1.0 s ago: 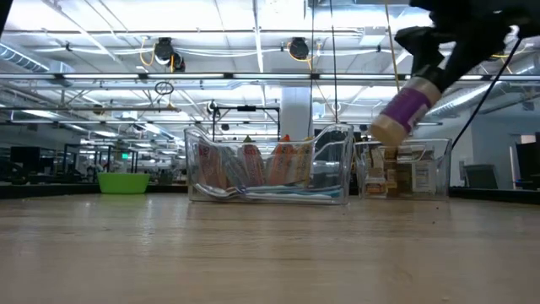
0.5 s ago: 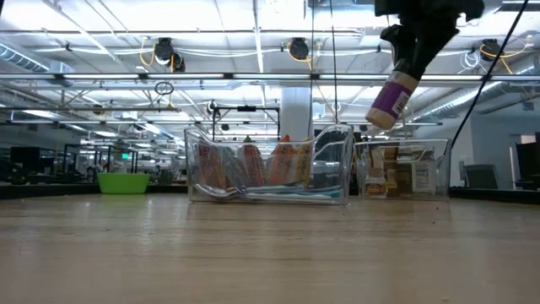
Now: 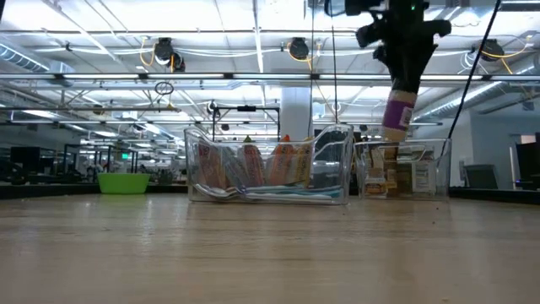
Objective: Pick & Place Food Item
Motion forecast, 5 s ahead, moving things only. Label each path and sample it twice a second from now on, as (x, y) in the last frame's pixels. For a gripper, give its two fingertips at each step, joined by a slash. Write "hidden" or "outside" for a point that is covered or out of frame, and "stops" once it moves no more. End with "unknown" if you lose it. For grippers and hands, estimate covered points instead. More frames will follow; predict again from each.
spice jar with purple label: (399, 111) (406, 126) (403, 142) (391, 158) (396, 162) (405, 170) stops
robot's left gripper: outside outside outside outside outside outside outside outside outside (149, 15)/outside (144, 50)/(140, 37)
robot's right gripper: (417, 88)/(407, 90) (424, 102)/(415, 104) (419, 121)/(410, 125) (404, 135)/(395, 138) (409, 139)/(400, 142) (416, 144)/(404, 148) (424, 138)/(410, 141) (405, 103)/(397, 106) (373, 2)/(372, 10) (383, 28)/(381, 34) (388, 61)/(388, 66)

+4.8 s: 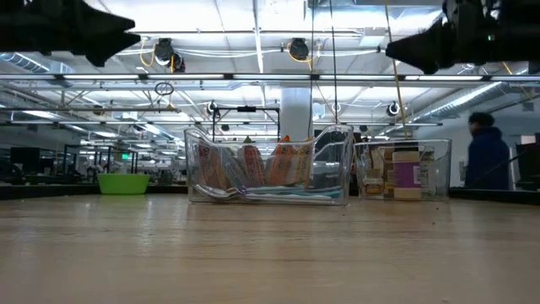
robot's left gripper: (144, 36)/(137, 21) (144, 58)/(140, 44) (145, 61)/(140, 48) (147, 75)/(144, 63) (146, 90)/(146, 77) stops
robot's right gripper: (387, 44)/(385, 50) (393, 65)/(393, 70) (405, 72)/(404, 76) (405, 85)/(404, 88) (407, 111)/(405, 113) (407, 112)/(405, 114) (406, 108)/(405, 109) stops

